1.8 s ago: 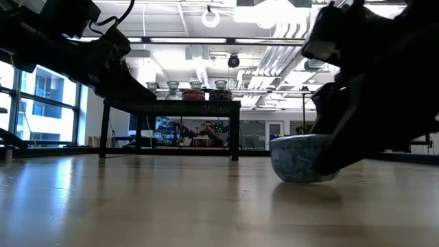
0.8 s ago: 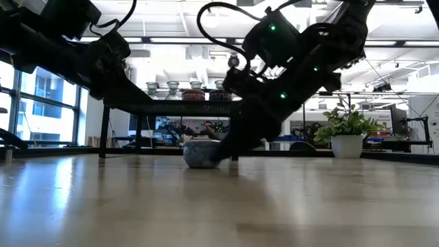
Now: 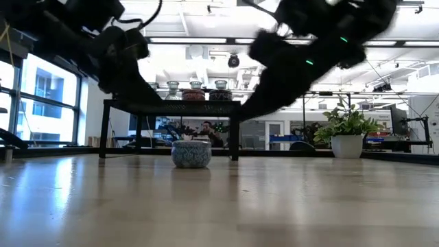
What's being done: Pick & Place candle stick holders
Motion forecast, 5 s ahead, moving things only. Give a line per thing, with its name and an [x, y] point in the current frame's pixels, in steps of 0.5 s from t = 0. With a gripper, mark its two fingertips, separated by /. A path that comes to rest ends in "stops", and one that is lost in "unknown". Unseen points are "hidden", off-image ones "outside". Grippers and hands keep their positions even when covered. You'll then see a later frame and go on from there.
blue patterned candle holder: [191, 154] [191, 154] [191, 154] [191, 154] [189, 153] [163, 81] [161, 88] [165, 95] stops
robot's left gripper: [161, 104]/[161, 103] [190, 119]/[194, 109] [190, 138]/[202, 134] [192, 159]/[205, 160] [192, 156]/[203, 158] [169, 88]/[178, 81] [158, 91]/[171, 88] [164, 100]/[177, 99] [163, 100]/[177, 99] [163, 97]/[180, 97] [161, 88]/[171, 83]
robot's right gripper: [231, 120]/[231, 122] [261, 89]/[261, 90] [267, 86]/[267, 86] stops

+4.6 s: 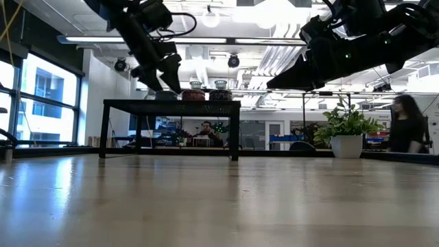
brown patterned candle holder: hidden hidden hidden hidden hidden hidden hidden hidden [76, 65] [100, 76] [125, 87]
robot's left gripper: [164, 94]/[180, 94] [158, 90]/[167, 83] [165, 67]/[165, 67] [95, 84]/[95, 84] outside outside outside outside [88, 61]/[97, 55] [123, 78]/[137, 75] [131, 97]/[145, 96]

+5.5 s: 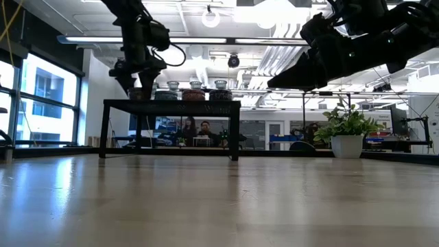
robot's left gripper: [133, 101]/[147, 99] [134, 104]/[148, 103] [132, 104]/[150, 103] [126, 97]/[142, 95] [112, 77]/[117, 74] [121, 73]/[121, 72] [114, 76]/[114, 76] [120, 73]/[120, 73] stops
robot's right gripper: [267, 84]/[267, 84] [267, 84]/[267, 84] [267, 84]/[267, 84] [267, 84]/[267, 84] [267, 84]/[267, 84] [266, 84]/[266, 84] [284, 77]/[284, 77] [314, 77]/[314, 77] [321, 67]/[321, 67] [333, 71]/[333, 71] [333, 75]/[333, 75]

